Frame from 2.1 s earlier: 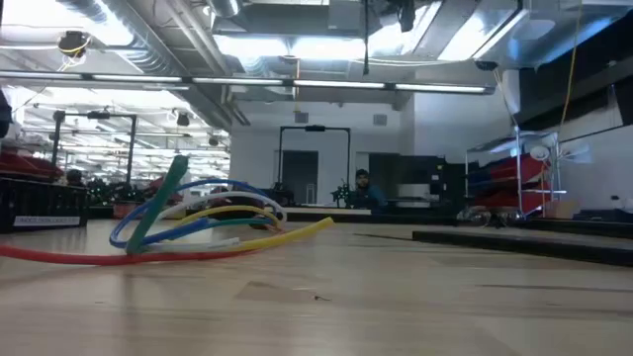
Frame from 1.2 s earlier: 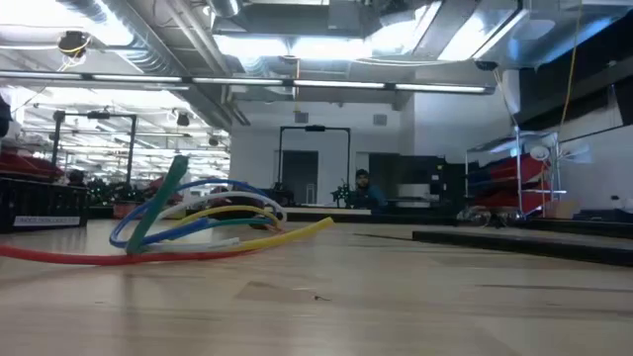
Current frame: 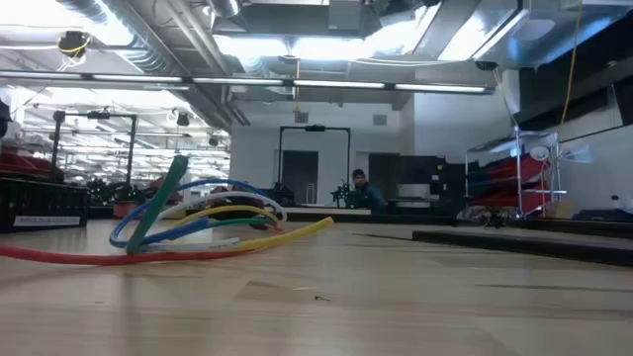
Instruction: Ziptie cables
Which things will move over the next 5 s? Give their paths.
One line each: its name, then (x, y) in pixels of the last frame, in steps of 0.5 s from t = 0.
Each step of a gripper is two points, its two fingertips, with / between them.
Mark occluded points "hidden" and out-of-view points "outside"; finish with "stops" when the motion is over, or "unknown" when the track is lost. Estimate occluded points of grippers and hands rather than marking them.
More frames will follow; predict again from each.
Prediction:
right gripper: (381, 14)/(387, 13) (381, 14)/(387, 13) (381, 14)/(387, 13) (381, 14)/(387, 13) (381, 14)/(387, 13) (381, 14)/(387, 13) (381, 14)/(387, 13) (381, 14)/(387, 13) (381, 14)/(387, 13) (387, 22)/(394, 22) (392, 34)/(399, 33)

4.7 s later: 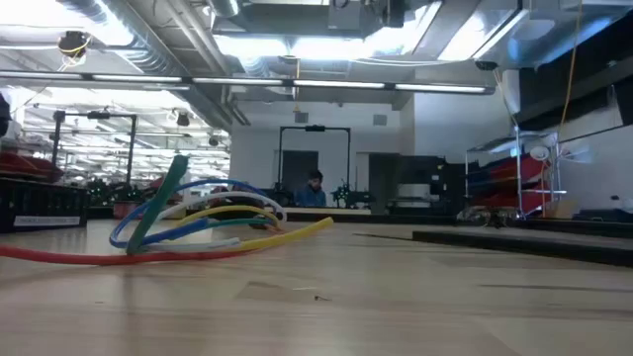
black zip tie: (341, 3) (351, 10) (352, 15) (354, 17) (354, 20) (337, 32) (310, 48) (283, 64) (236, 92) (200, 103) (203, 106)
left gripper: outside outside (384, 5)/(384, 1) (384, 6)/(384, 2) (384, 10)/(384, 6) (365, 13)/(364, 9) (331, 12)/(329, 10) (298, 12)/(294, 11) (265, 37)/(261, 36) (240, 41)/(235, 40) (235, 51)/(230, 49)
right gripper: (390, 27)/(398, 27) (393, 38)/(400, 37) (395, 41)/(402, 39) (396, 43)/(403, 41) (397, 45)/(404, 42) (398, 48)/(405, 46) (398, 52)/(406, 49) (398, 55)/(407, 53) (345, 124)/(345, 117) (294, 208)/(283, 196) (293, 225)/(287, 222)

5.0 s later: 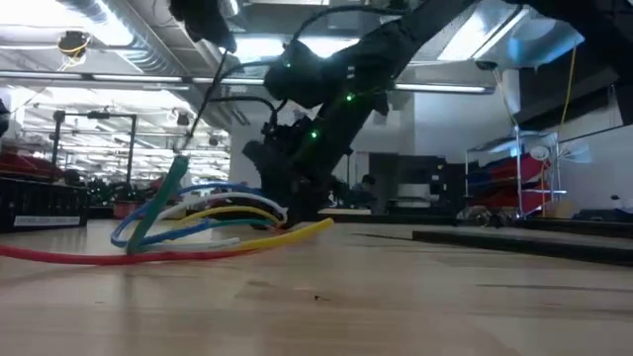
multicolored cable bundle: (194, 224) (248, 206) (302, 188) (345, 175) (341, 181) (331, 185) (321, 203) (310, 230) stops
black zip tie: (203, 106) (229, 96) (255, 87) (278, 77) (287, 69) (294, 74) (294, 107) (278, 149) (277, 153) (272, 150) (272, 149)
left gripper: (235, 51)/(230, 49) (250, 38)/(245, 36) (264, 25)/(260, 23) (277, 12)/(273, 10) (282, 7)/(278, 5) (292, 16)/(288, 14) (303, 48)/(299, 46) (296, 93)/(293, 90) (293, 102)/(290, 99) (278, 107)/(273, 102) (252, 144)/(247, 139)
right gripper: (293, 225)/(287, 222) (309, 178)/(304, 175) (325, 131)/(321, 128) (338, 96)/(334, 93) (332, 109)/(328, 105) (313, 112)/(309, 108) (307, 137)/(301, 133) (299, 156)/(291, 148) (281, 154)/(272, 146) (269, 146)/(264, 140) (267, 146)/(264, 141)

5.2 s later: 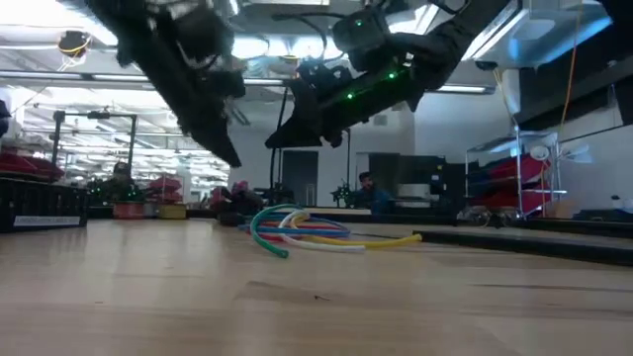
multicolored cable bundle: (310, 229) (310, 229) (299, 229) (288, 229) (284, 228) (285, 231) (287, 235) (292, 237) (304, 233) stops
black zip tie: (274, 149) (275, 150) (286, 149) (296, 148) (301, 147) (305, 145) (312, 140) (321, 137) (322, 140) (333, 166) (296, 153)
left gripper: (239, 167)/(235, 163) (235, 226)/(223, 222) (250, 195)/(244, 188) (264, 164)/(266, 153) (284, 180)/(289, 168) (292, 205)/(297, 195) (288, 215)/(296, 210) (296, 219)/(302, 213) (299, 135)/(305, 127) (295, 150)/(300, 143) (266, 203)/(274, 198)
right gripper: (269, 148)/(265, 143) (270, 151)/(266, 146) (282, 145)/(278, 140) (294, 138)/(290, 133) (299, 136)/(295, 131) (306, 128)/(302, 123) (318, 114)/(314, 109) (333, 100)/(329, 95) (331, 90)/(327, 85) (343, 119)/(337, 110) (374, 168)/(363, 156)

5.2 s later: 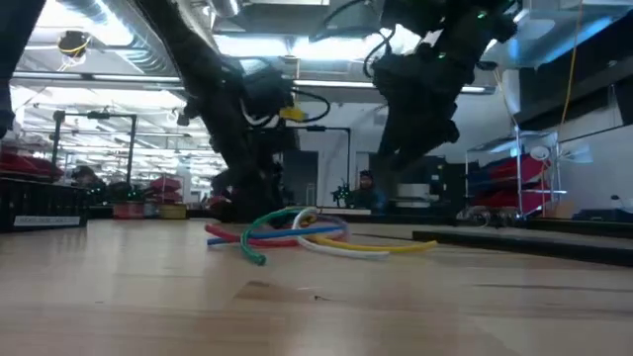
multicolored cable bundle: (302, 233) (283, 235) (265, 232) stops
black zip tie: (281, 148) (258, 144) (243, 140) stops
black zip tie: (492, 247) (492, 247) (492, 247) (492, 247) (492, 247) (492, 247) (475, 244) (425, 118) (384, 69) (381, 65) (379, 58)
bundle of black zip ties: (529, 246) (529, 246) (529, 246) (539, 242) (551, 237) stops
left gripper: (255, 224)/(264, 220) (227, 207)/(233, 201) (201, 158)/(209, 148) (214, 148)/(220, 143) (224, 145)/(226, 140) (232, 142)/(235, 137) (235, 130)/(239, 124) (273, 69)/(277, 61) (326, 58)/(330, 50) (369, 74)/(372, 67) (365, 75)/(369, 68)
right gripper: (387, 188)/(374, 175) (420, 197)/(411, 187) (485, 207)/(476, 203) (508, 215)/(499, 212) (518, 201)/(509, 196) outside outside (517, 92)/(500, 90) (499, 83)/(463, 81) (491, 82)/(449, 82) (493, 70)/(450, 77)

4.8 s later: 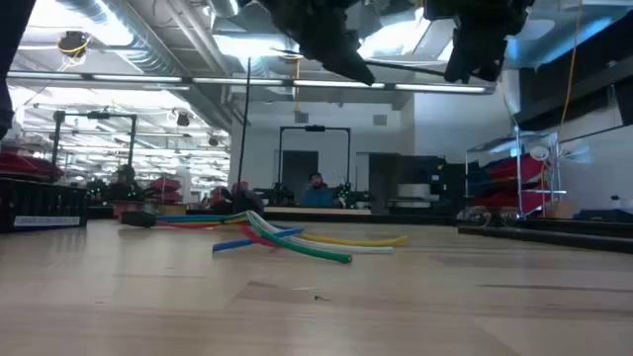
black zip tie: (381, 64) (376, 47) (358, 19) (313, 4) hidden hidden hidden hidden (347, 19) (372, 20) hidden
left gripper: (370, 85)/(374, 78) (358, 60)/(362, 53) (348, 37)/(352, 29) (335, 15)/(338, 9) outside outside outside outside outside (290, 8)/(294, 4) (299, 7)/(303, 3)
right gripper: (491, 81)/(448, 82) (497, 52)/(453, 68) (514, 26)/(461, 29) outside outside outside outside outside outside (428, 11)/(421, 8) (427, 13)/(419, 10)

